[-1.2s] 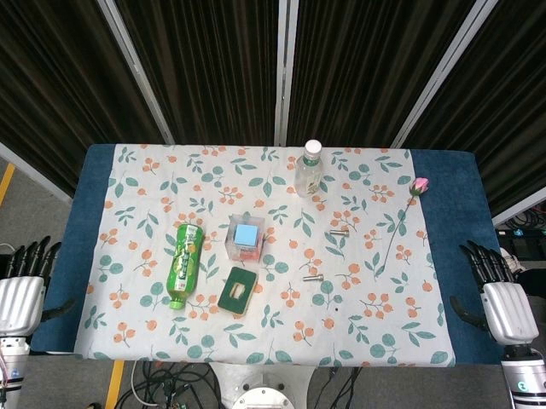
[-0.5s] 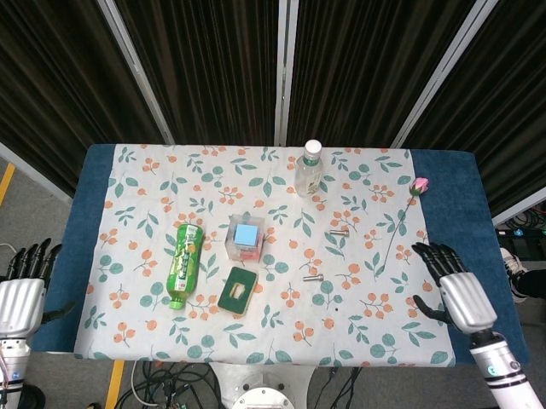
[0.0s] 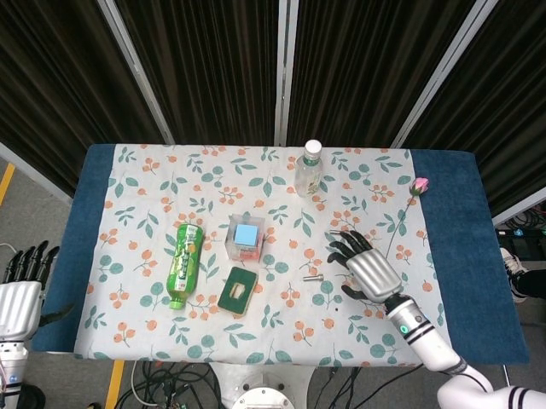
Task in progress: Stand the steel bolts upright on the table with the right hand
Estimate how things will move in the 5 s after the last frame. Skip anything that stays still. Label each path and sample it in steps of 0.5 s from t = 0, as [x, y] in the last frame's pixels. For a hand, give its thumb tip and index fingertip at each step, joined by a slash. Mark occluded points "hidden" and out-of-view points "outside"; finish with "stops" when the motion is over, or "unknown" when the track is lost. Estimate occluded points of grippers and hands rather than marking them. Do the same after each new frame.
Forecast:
steel bolt: [313, 278] [313, 278] hidden hidden hidden [315, 266] stops
right robot hand: [343, 286]/[328, 260] [311, 279]/[296, 261] [311, 282]/[295, 268] [311, 282]/[297, 268] [312, 276]/[305, 270] [313, 269]/[309, 265] [313, 268]/[309, 263] [312, 269]/[306, 258] [317, 265]/[306, 235] [340, 239]/[332, 223] [337, 237]/[332, 225]

